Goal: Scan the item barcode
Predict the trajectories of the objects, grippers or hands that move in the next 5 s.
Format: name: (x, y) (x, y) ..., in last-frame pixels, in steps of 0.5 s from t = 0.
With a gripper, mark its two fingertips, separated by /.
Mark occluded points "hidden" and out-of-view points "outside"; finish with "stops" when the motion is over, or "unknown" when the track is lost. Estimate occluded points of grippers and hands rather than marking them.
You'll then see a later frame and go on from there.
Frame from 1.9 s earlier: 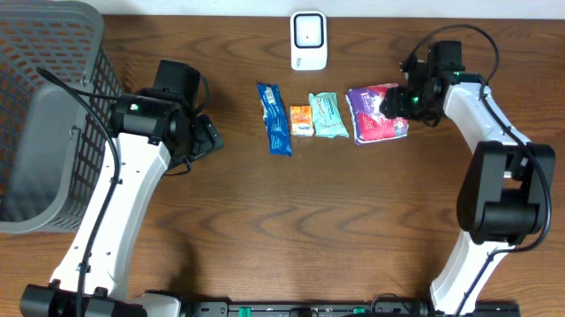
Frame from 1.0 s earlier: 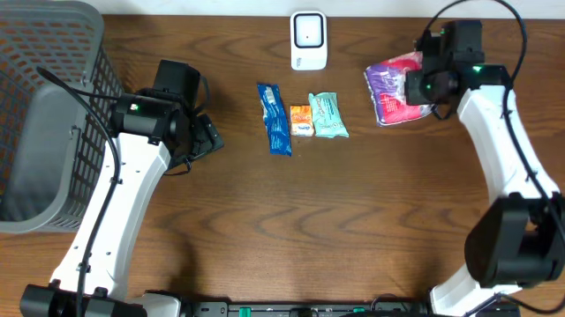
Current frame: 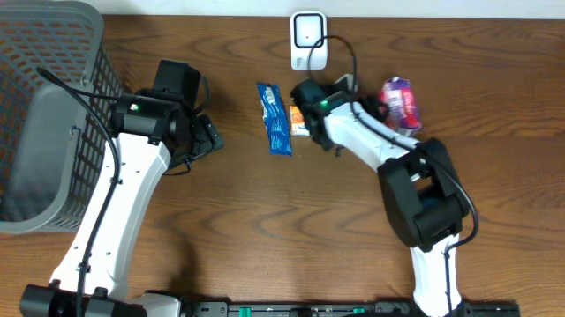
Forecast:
purple and red packet: (399, 107) (397, 111) (395, 114) (384, 118) (372, 122) (360, 126) (361, 125) (365, 124) (375, 119) (389, 114) (411, 124)
right gripper: (384, 107)/(387, 114) (410, 89)/(411, 100) (435, 70)/(436, 87) (405, 81)/(409, 95) (375, 92)/(382, 102) (344, 102)/(355, 110) (347, 111)/(357, 121) (347, 116)/(357, 125) (359, 114)/(368, 119) (393, 109)/(398, 114) (427, 120)/(438, 128)

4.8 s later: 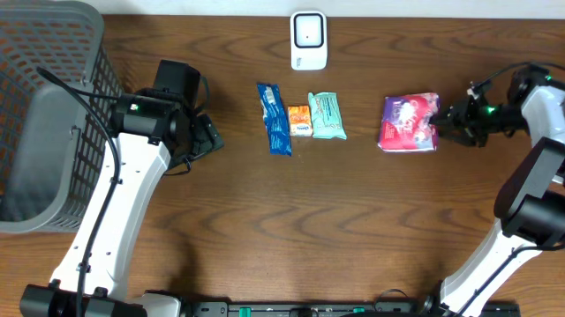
purple and red packet: (409, 122) (415, 127) (415, 127) (400, 106) (351, 51) (324, 24) (361, 26) (479, 66) (528, 98) (528, 105) (526, 106)
right gripper: (429, 120)/(436, 130) (424, 121)/(441, 125) (418, 129)/(427, 133) (404, 111)/(410, 114) (356, 55)/(361, 62) (329, 29)/(331, 40) (369, 32)/(372, 41) (484, 74)/(488, 80) (535, 103)/(539, 111) (543, 83)/(552, 106) (448, 61)/(456, 81)

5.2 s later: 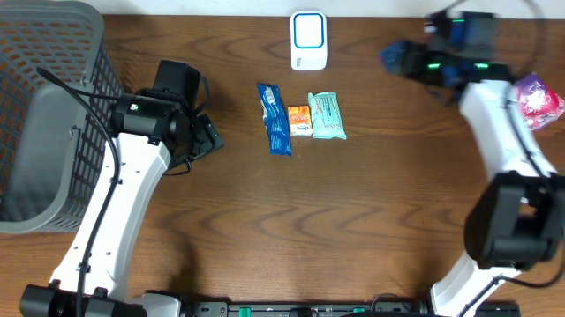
mint green packet: (327, 115) (327, 115) (327, 116) (327, 116) (331, 111) (353, 101) (366, 108) (362, 110) (357, 119) stops
right gripper: (383, 55)/(388, 67) (320, 91)/(322, 107) (320, 101)/(323, 117) (321, 107)/(324, 121) (325, 108)/(328, 115) (344, 99)/(347, 105) (356, 103)/(360, 109) (356, 102)/(359, 108) (347, 112)/(353, 118) (342, 105)/(349, 118) (348, 98)/(348, 114)

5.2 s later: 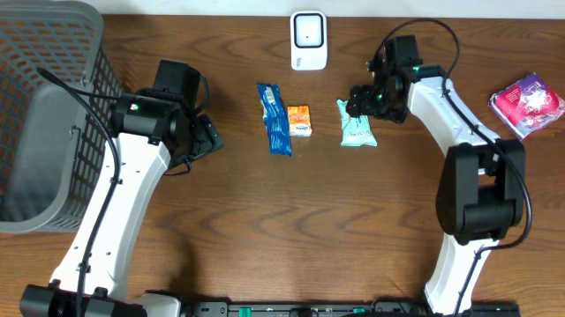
purple and red packet: (526, 106) (526, 106) (526, 106) (526, 106) (526, 106) (526, 106) (526, 106) (529, 106) (538, 110) stops
mint green packet: (357, 122) (357, 121) (355, 118) (348, 92) (338, 57) (328, 22) (434, 45) (478, 95) (488, 94) stops
right gripper: (351, 96)/(349, 113) (356, 108)/(353, 118) (355, 110)/(352, 117) (348, 87)/(346, 93) (339, 53)/(338, 60) (329, 20)/(331, 26) (434, 36)/(436, 42) (477, 79)/(483, 84) (482, 69)/(494, 77) (386, 89)/(398, 94) (298, 108)/(309, 111)

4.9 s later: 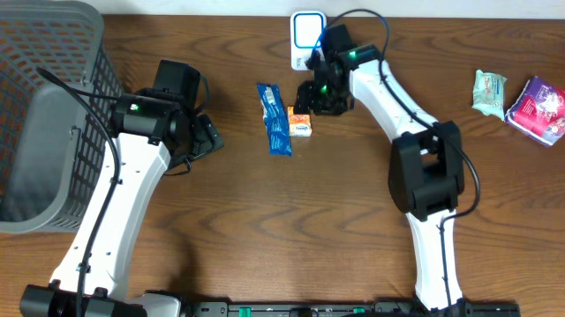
small orange tissue pack: (299, 121) (300, 122) (321, 108) (332, 126) (331, 130) (330, 134) (329, 135) (330, 135) (324, 132) (320, 131) (324, 136)
right gripper: (297, 107)/(309, 110) (304, 114)/(307, 121) (326, 105)/(329, 109) (335, 121)/(339, 124) (329, 116)/(337, 117) (322, 112)/(334, 111) (309, 127)/(327, 127) (316, 133)/(328, 133) (319, 124)/(324, 126) (327, 123)/(332, 127) (355, 131)/(365, 138)

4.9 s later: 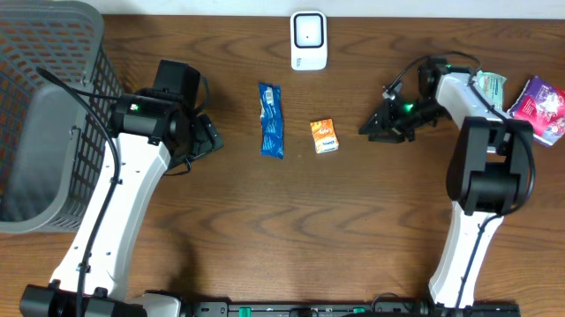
small orange tissue pack: (324, 136) (324, 136) (322, 134) (311, 125) (320, 90) (326, 68) (319, 32) hidden hidden hidden hidden
right gripper: (359, 131)/(369, 138) (339, 128)/(351, 135) (322, 128)/(334, 133) (313, 123)/(318, 126) (323, 89)/(326, 94) (327, 69)/(330, 72) (319, 33)/(322, 37) outside outside outside outside

